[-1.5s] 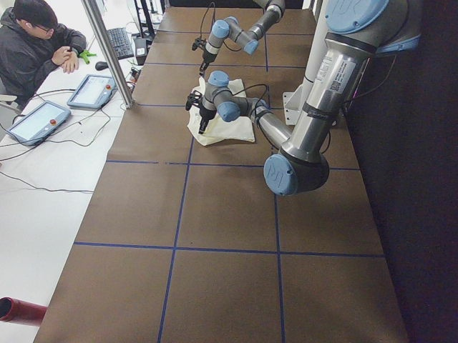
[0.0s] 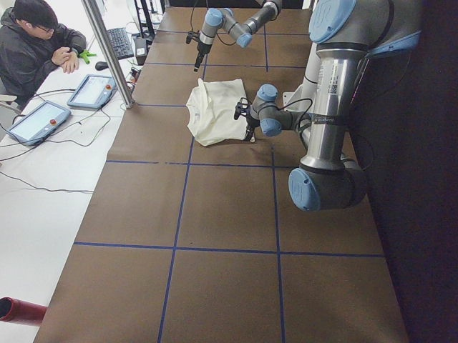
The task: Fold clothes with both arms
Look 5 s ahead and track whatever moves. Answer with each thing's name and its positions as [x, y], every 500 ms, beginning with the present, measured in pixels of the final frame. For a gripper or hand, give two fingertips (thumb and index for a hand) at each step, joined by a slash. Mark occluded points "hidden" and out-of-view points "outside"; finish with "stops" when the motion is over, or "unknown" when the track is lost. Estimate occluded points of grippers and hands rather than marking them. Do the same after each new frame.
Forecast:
cream shirt: [219, 112] [219, 112] [219, 112] [215, 114] [208, 117] [201, 121] [195, 122] [190, 123] stops
robot's left gripper: [245, 141]/[248, 129] [251, 141]/[253, 133] [252, 138]/[252, 138] [238, 141]/[238, 141] [195, 149]/[196, 149] [154, 144]/[154, 144] [142, 139]/[143, 138] [139, 148]/[149, 139] stops
robot's right gripper: [195, 71]/[198, 63] [196, 71]/[199, 63] [196, 71]/[199, 62] [195, 71]/[199, 62] [196, 71]/[199, 62] [195, 71]/[199, 63] [196, 73]/[200, 65] [195, 83]/[199, 76] [193, 95]/[197, 90] [195, 99]/[198, 94] [197, 101]/[200, 96]

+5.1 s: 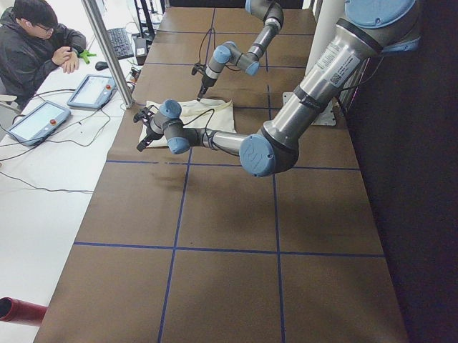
cream shirt: [189, 123] [192, 119] [195, 115] [197, 112] [199, 110] [201, 108] [203, 106] stops
robot's right gripper: [198, 101]/[200, 96] [200, 100]/[200, 99] [203, 95]/[203, 95] [214, 86]/[215, 86] [216, 86]/[217, 82] [227, 90]/[226, 81] [240, 95]/[236, 87] [243, 96]/[240, 90] [240, 92]/[240, 92] [239, 88]/[239, 88] [243, 87]/[243, 85]

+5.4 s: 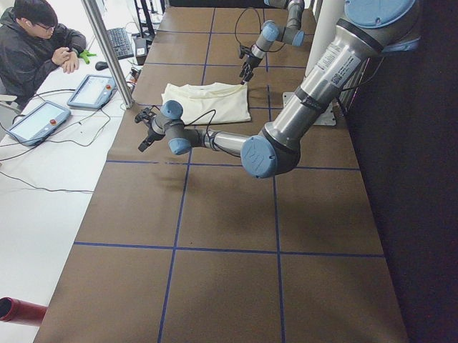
robot's left gripper: [142, 151]/[153, 140] [142, 151]/[153, 140] [142, 151]/[154, 140] [143, 152]/[155, 141] [143, 152]/[155, 142] [143, 152]/[155, 142] [143, 152]/[155, 141] [144, 152]/[155, 141] [144, 153]/[155, 142] [144, 151]/[155, 140] [152, 140]/[163, 128]
robot's right gripper: [241, 84]/[240, 78] [231, 86]/[229, 76] [212, 93]/[212, 83] [208, 93]/[208, 88] [207, 94]/[207, 91] [206, 93]/[206, 93] [204, 89]/[204, 89] [205, 85]/[205, 85] [205, 84]/[205, 83] [198, 81]/[199, 72] [197, 79]/[198, 72]

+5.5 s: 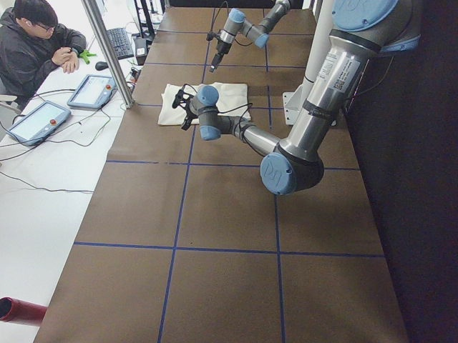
hand on the left: [70, 49]/[71, 56] [70, 49]/[71, 56] [70, 49]/[71, 56] [69, 49]/[71, 56] [69, 49]/[71, 56] [69, 48]/[70, 56] [68, 48]/[70, 56] [68, 48]/[69, 56] [68, 50]/[69, 57] [65, 51]/[67, 57] [52, 52]/[54, 59]
hand on the right: [62, 66]/[65, 71] [62, 66]/[65, 71] [62, 66]/[65, 71] [62, 66]/[65, 71] [62, 66]/[65, 71] [62, 66]/[65, 71] [62, 66]/[65, 71] [62, 66]/[65, 71] [62, 66]/[65, 71] [60, 66]/[63, 72] [49, 66]/[52, 73]
robot's left gripper: [186, 126]/[193, 110] [225, 124]/[226, 107] [244, 123]/[241, 109] [248, 121]/[244, 109] [250, 121]/[246, 109] [251, 121]/[248, 109] [250, 119]/[248, 111] [249, 117]/[248, 113] [248, 114]/[248, 114] stops
robot's right gripper: [212, 71]/[216, 68] [221, 65]/[227, 65] [220, 64]/[226, 64] [220, 64]/[226, 64] [220, 64]/[226, 64] [220, 64]/[226, 63] [220, 64]/[226, 63] [220, 64]/[226, 64] [223, 68]/[228, 68] [227, 78]/[233, 76] [231, 85]/[237, 82]

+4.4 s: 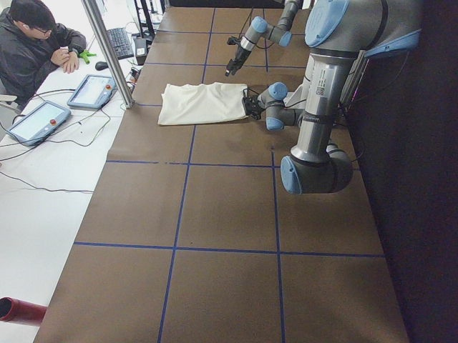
cream shirt: [205, 103] [205, 103] [205, 103] [205, 103] [205, 103] [205, 103] [205, 103] [206, 102] [211, 101] [215, 99] [225, 99]
hand on the left: [67, 51]/[69, 57] [54, 52]/[57, 58] [41, 52]/[44, 59] [30, 56]/[33, 63] [21, 61]/[24, 68] [15, 64]/[17, 71] stops
hand on the right: [62, 66]/[65, 71] [51, 66]/[54, 73] [39, 67]/[43, 74] [29, 70]/[34, 79] [21, 77]/[27, 87] [16, 81]/[23, 92] stops
robot's left gripper: [248, 113]/[248, 112] [248, 112]/[248, 111] [248, 112]/[248, 112] [248, 112]/[248, 112] [248, 112]/[248, 112] [248, 112]/[248, 111] [248, 112]/[248, 111] [248, 111]/[248, 111] [250, 103]/[250, 102] [257, 84]/[257, 83] [256, 74]/[256, 74]
robot's right gripper: [226, 76]/[232, 75] [231, 84]/[237, 81] [230, 86]/[236, 82] [230, 87]/[235, 83] [229, 87]/[234, 83] [229, 87]/[233, 84] [228, 89]/[232, 86] [229, 87]/[230, 87] [229, 83]/[229, 83] [236, 68]/[236, 68] [239, 68]/[239, 68]

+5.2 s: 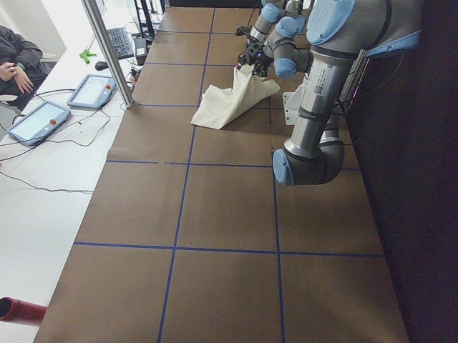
cream shirt: [232, 99] [226, 102] [221, 105] stops
robot's left gripper: [243, 75]/[243, 75] [214, 82]/[214, 82] [198, 98]/[198, 97] [195, 108]/[195, 108] [197, 111]/[199, 101] [201, 112]/[212, 101] [205, 115]/[219, 108] [211, 118]/[226, 111] [219, 119]/[234, 112] [228, 123]/[242, 116] [237, 122]/[251, 115]
robot's right gripper: [234, 71]/[234, 71] [222, 77]/[222, 77] [213, 84]/[214, 84] [212, 87]/[213, 87] [208, 84]/[213, 80] [207, 74]/[214, 68] [209, 68]/[214, 62] stops

